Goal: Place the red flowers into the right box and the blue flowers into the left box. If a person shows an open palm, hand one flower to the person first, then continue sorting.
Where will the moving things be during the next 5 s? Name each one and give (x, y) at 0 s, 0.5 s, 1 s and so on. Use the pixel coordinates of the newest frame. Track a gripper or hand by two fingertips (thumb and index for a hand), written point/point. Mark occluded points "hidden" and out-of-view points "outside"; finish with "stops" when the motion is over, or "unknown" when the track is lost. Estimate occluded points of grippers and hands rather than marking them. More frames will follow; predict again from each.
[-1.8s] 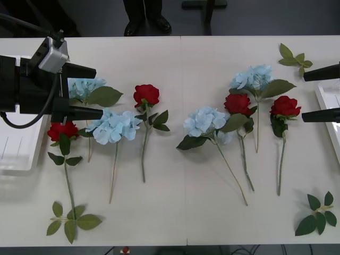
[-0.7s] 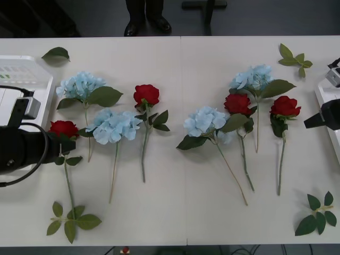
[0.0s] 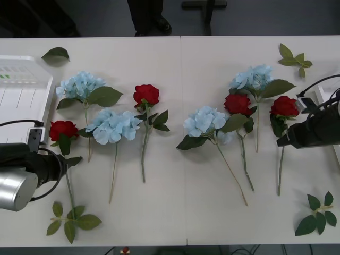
red rose: (65, 155) (65, 155) (65, 155) (69, 155) (68, 147) (57, 109) (76, 54) (150, 58) (184, 52) (204, 54) (209, 54)
red rose: (283, 127) (283, 127) (283, 127) (283, 128) (290, 118) hidden hidden hidden hidden hidden hidden
green leaf sprig: (72, 222) (72, 222) (72, 222) (67, 223) (63, 221) (69, 197) (73, 184) stops
robot's left gripper: (69, 164)/(37, 165) (83, 169)/(52, 169) (82, 168)/(52, 169) (75, 166)/(70, 166) (72, 165)/(72, 165) (43, 137)/(43, 137) (84, 75)/(83, 75) (154, 84)/(154, 84) (194, 74)/(194, 74) (215, 69)/(214, 69) (219, 73)/(219, 73)
robot's right gripper: (280, 143)/(307, 140) (268, 138)/(294, 137) (271, 139)/(297, 138) (279, 141)/(287, 140) (285, 137)/(286, 137) outside outside outside outside outside (311, 113)/(302, 98)

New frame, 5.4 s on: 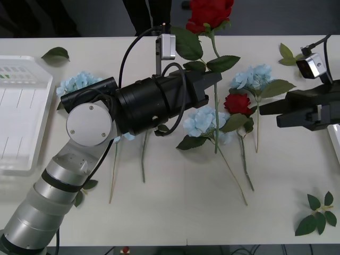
red rose: (210, 55) (209, 54) (209, 54) (208, 54) (230, 54) (248, 55) hidden hidden hidden hidden hidden
person's hand: outside outside outside outside outside outside outside outside (205, 54)/(189, 73) (202, 57)/(186, 75) (210, 49)/(205, 67)
robot's left gripper: (219, 73)/(219, 73) (219, 72)/(219, 72) (219, 71)/(219, 71) (219, 71)/(219, 71) (224, 73)/(205, 73) (138, 108)/(123, 101) (65, 112)/(37, 119) (73, 100)/(44, 110) (79, 102)/(51, 111) stops
robot's right gripper: (277, 119)/(260, 110) (238, 120)/(225, 115) (213, 117)/(209, 114) (210, 117)/(210, 117) (210, 116)/(210, 116) (273, 107)/(273, 106) outside outside outside outside outside

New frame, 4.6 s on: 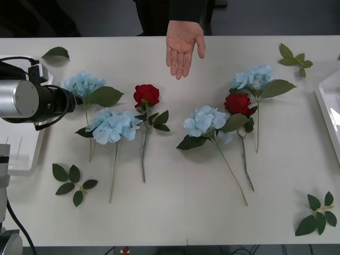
red rose: hidden hidden (243, 13) (237, 8) hidden hidden hidden hidden hidden hidden hidden
blue hydrangea: (88, 101) (88, 101) (88, 101) (88, 101) (88, 101) (88, 101) (88, 101) (88, 101) (86, 98) (52, 77) (5, 52)
person's hand: (202, 57)/(185, 76) (212, 47)/(210, 65) (221, 39)/(227, 48) (226, 36)/(234, 29) outside outside outside outside outside outside outside
robot's left gripper: (79, 102)/(51, 111) (79, 102)/(51, 111) (79, 102)/(51, 111) (79, 102)/(51, 111) (80, 102)/(52, 111) (80, 102)/(52, 111) (86, 100)/(59, 108) (105, 111)/(79, 116) (97, 115)/(92, 116) (60, 95)/(59, 95) outside
robot's right gripper: outside outside (234, 4)/(234, 4) (227, 7)/(235, 3) (215, 25)/(243, 7) (265, 63)/(287, 49) (283, 101)/(311, 96) (263, 111)/(292, 109) (256, 116)/(284, 112) (253, 118)/(281, 113) (263, 116)/(271, 115)

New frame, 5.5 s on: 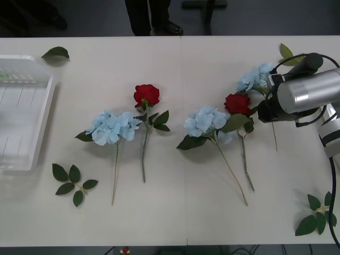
blue hydrangea: (267, 91) (262, 59) (240, 40) (218, 28) (216, 27) (215, 26) (217, 26) (218, 26) (161, 22) (68, 19) (4, 19)
robot's left gripper: outside outside (6, 105)/outside (86, 102)/(73, 89) (183, 122)/(172, 105) (224, 122)/(210, 101) (225, 101)/(220, 96) (222, 98)/(222, 98) (189, 93)/(189, 93) (57, 72)/(57, 72) outside
robot's right gripper: (270, 114)/(270, 114) (276, 90)/(276, 90) (244, 70)/(244, 70) (213, 65)/(213, 65) (209, 64)/(209, 64) (209, 64)/(209, 64) (209, 64)/(209, 64) (209, 64)/(210, 64) (209, 63)/(210, 64) (217, 68)/(222, 67) (253, 109)/(275, 107)

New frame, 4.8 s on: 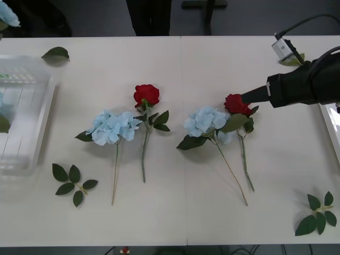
red rose: (241, 125) (241, 125) (241, 125) (241, 125) (241, 125) (241, 125) (241, 125) (241, 125) (246, 123) (281, 96) (280, 58)
blue hydrangea: (4, 19) hidden hidden (12, 86) stops
blue hydrangea: (113, 139) (113, 139) (113, 139) (113, 139) (113, 139) (113, 139) (113, 139) (111, 138) (109, 136) (94, 123) (85, 114)
robot's left gripper: outside outside outside outside (51, 96)/(22, 101) (105, 127)/(75, 132) (119, 149)/(90, 147) (123, 139)/(98, 137) (110, 139)/(109, 139) (95, 126)/(95, 126) (84, 119)/(84, 119)
robot's right gripper: (242, 97)/(258, 95) (251, 124)/(278, 118) (241, 132)/(268, 124) (230, 135)/(256, 128) (231, 137)/(257, 132) (230, 140)/(256, 136) (229, 143)/(255, 139) (234, 140)/(249, 138) (243, 139)/(243, 139) (291, 114)/(291, 114) (294, 54)/(294, 54)

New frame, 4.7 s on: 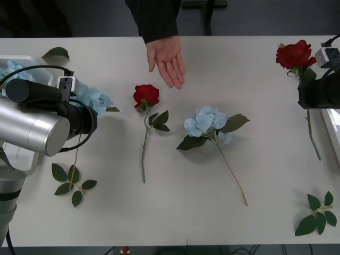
red rose: (302, 80) (265, 43) (241, 21) (238, 21) (235, 21) (232, 18) hidden hidden hidden hidden hidden
blue hydrangea: (85, 114) (85, 114) (85, 114) (85, 114) (85, 114) (85, 114) (85, 114) (72, 100) (59, 86) hidden hidden
person's hand: (151, 71)/(172, 87) (150, 80)/(170, 95) (165, 74)/(181, 87) (205, 46)/(214, 57) (236, 24)/(240, 33) (231, 18)/(235, 28) outside outside outside outside outside
robot's left gripper: (84, 120)/(84, 120) (84, 119)/(84, 119) (84, 119)/(84, 119) (84, 119)/(84, 119) (84, 119)/(84, 119) (84, 120)/(84, 120) (84, 120)/(84, 120) (84, 119)/(84, 119) (17, 87)/(17, 87) outside outside
robot's right gripper: (304, 101)/(304, 101) (269, 25)/(270, 25) outside outside outside (223, 5)/outside (220, 9)/outside (225, 77)/(252, 60) (236, 131)/(260, 113) (225, 163)/(247, 144) (214, 171)/(235, 154)

